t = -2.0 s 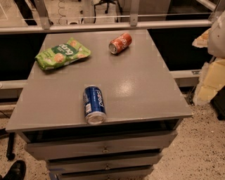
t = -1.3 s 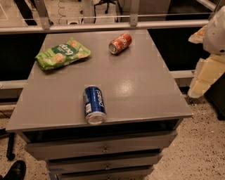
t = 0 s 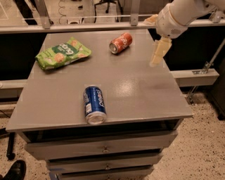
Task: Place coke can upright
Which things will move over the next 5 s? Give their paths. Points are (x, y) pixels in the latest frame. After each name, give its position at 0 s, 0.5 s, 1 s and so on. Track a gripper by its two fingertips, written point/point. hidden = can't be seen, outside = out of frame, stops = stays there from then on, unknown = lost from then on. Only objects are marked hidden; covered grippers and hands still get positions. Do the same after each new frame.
red coke can: (120, 44) (120, 44) (120, 44) (120, 44) (120, 44) (120, 44) (120, 44) (120, 43) (119, 43) (118, 41) (120, 38)
robot gripper: (153, 65)/(144, 22) (141, 61)/(130, 20) (136, 59)/(124, 19) (130, 57)/(117, 18) (124, 54)/(109, 17) (126, 55)/(108, 22) (128, 56)/(107, 26) (125, 54)/(108, 33) (122, 53)/(109, 41) (119, 51)/(109, 39) (118, 47)/(110, 34)

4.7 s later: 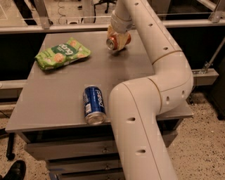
red coke can: (118, 40) (121, 38) (122, 33) (122, 28) (122, 26) (124, 30) (129, 32) (135, 35) (141, 38) (141, 44) (140, 47)
robot gripper: (118, 50)/(109, 38) (118, 46)/(111, 32) (117, 40)/(113, 26) (116, 32)/(114, 21) (116, 30)/(115, 19) (118, 31)/(118, 21) (123, 33)/(124, 24) (129, 35)/(130, 26) (135, 37)/(137, 29) (135, 42)/(137, 34) (135, 46)/(136, 38)

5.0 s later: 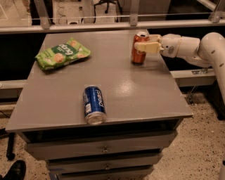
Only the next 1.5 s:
robot gripper: (135, 46)/(136, 38) (134, 46)/(135, 38) (133, 49)/(135, 37) (133, 51)/(136, 35)

